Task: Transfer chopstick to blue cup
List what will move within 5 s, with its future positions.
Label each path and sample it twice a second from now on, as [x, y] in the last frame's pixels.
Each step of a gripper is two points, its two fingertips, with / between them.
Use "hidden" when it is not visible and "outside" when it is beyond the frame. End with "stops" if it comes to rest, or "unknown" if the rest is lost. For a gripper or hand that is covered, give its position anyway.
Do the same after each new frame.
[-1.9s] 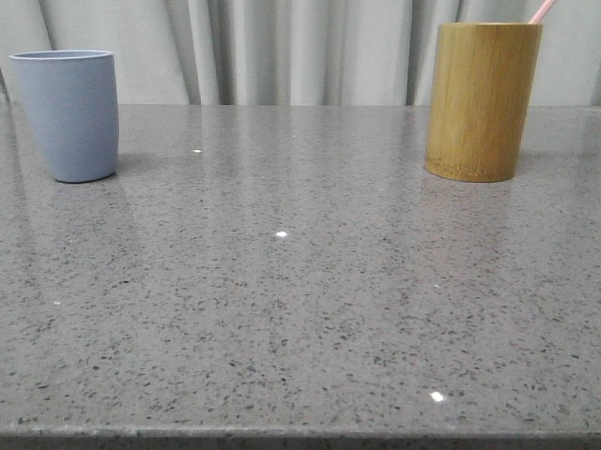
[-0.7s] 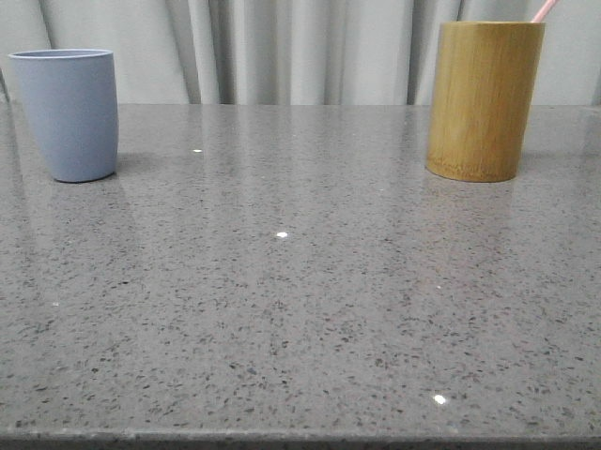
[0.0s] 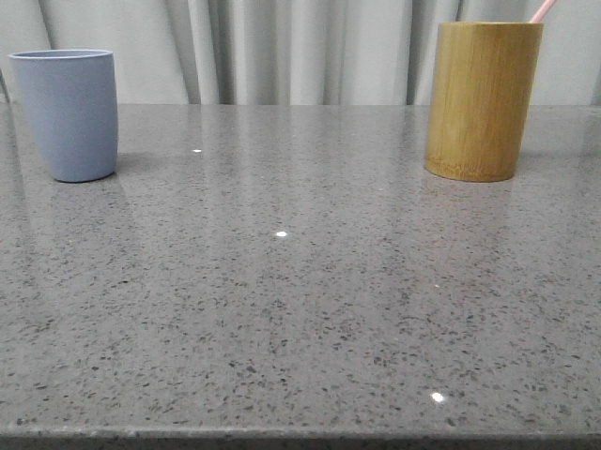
blue cup: [70, 114] [70, 114] [70, 114] [70, 114] [70, 114] [70, 114] [81, 104] [153, 45] [268, 92] [273, 123] [280, 125]
black gripper: outside outside outside outside [0, 28]/[35, 20] [0, 88]/[66, 81] [26, 91]/[43, 84] [103, 30]/[116, 25] [219, 67]/[237, 62] [224, 94]/[243, 89] [216, 94]/[261, 87]

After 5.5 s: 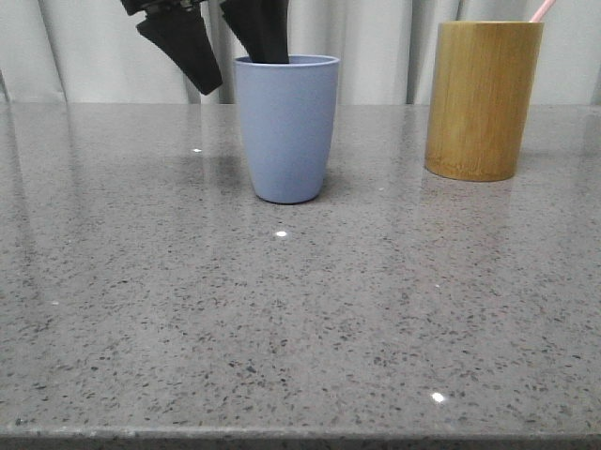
pink chopstick: [539, 14] [539, 14] [539, 14] [539, 14] [539, 14] [539, 14] [539, 14] [538, 13] [510, 8] [483, 2] [368, 8]

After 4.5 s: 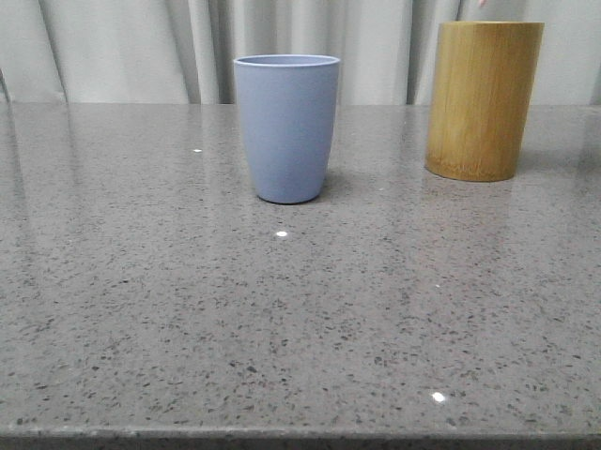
pink chopstick: [483, 2] [368, 8] [293, 28] [310, 37] [303, 39] stops

